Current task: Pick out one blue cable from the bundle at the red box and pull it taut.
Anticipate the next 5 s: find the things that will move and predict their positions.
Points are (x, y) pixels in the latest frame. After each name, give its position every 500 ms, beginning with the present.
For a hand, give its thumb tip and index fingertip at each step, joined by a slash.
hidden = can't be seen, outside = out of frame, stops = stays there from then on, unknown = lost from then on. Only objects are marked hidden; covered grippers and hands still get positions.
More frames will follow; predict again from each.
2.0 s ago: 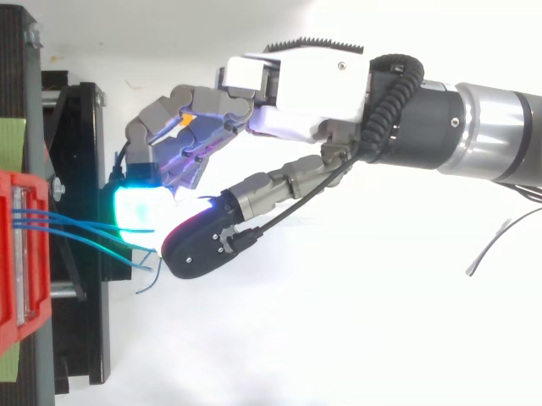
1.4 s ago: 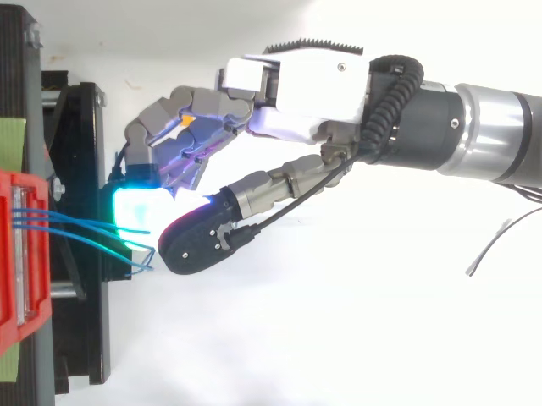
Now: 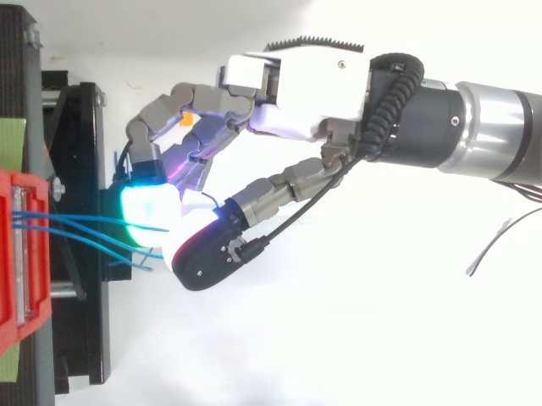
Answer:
robot hand: (172, 263)/(153, 240) (170, 262)/(153, 240) (169, 258)/(152, 240) (167, 254)/(150, 240) (163, 236)/(150, 240) (158, 199)/(150, 240) (169, 242)/(151, 240) (165, 244)/(154, 239) (161, 234)/(154, 239) (159, 234)/(155, 239) (167, 222)/(152, 237)

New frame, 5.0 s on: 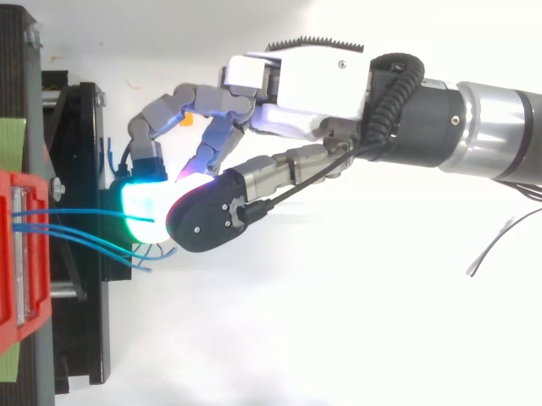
blue cable: (171, 222) (176, 226) (178, 224) (174, 214) (172, 203) (170, 195) (169, 192) (169, 193) (170, 197) (171, 201) (173, 207)
robot hand: (167, 222)/(152, 237) (179, 263)/(157, 239) (175, 264)/(158, 239) (168, 251)/(153, 238) (163, 238)/(151, 238) (158, 223)/(151, 237) (156, 205)/(151, 236) (152, 196)/(151, 236) (149, 201)/(151, 236) (151, 208)/(153, 237) (156, 218)/(152, 237)

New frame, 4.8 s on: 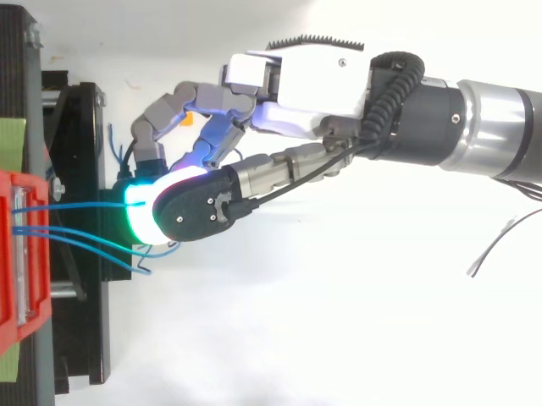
blue cable: (172, 205) (174, 211) (174, 211) (176, 210) (180, 210) (191, 218) (215, 225) (227, 226) (212, 233) (211, 235) (210, 237)
robot hand: (153, 213)/(153, 238) (159, 224)/(151, 237) (160, 227)/(150, 236) (161, 227)/(152, 235) (164, 224)/(156, 234) (175, 232)/(170, 241) (203, 240)/(200, 245) (218, 240)/(214, 246) (206, 250)/(196, 255) stops

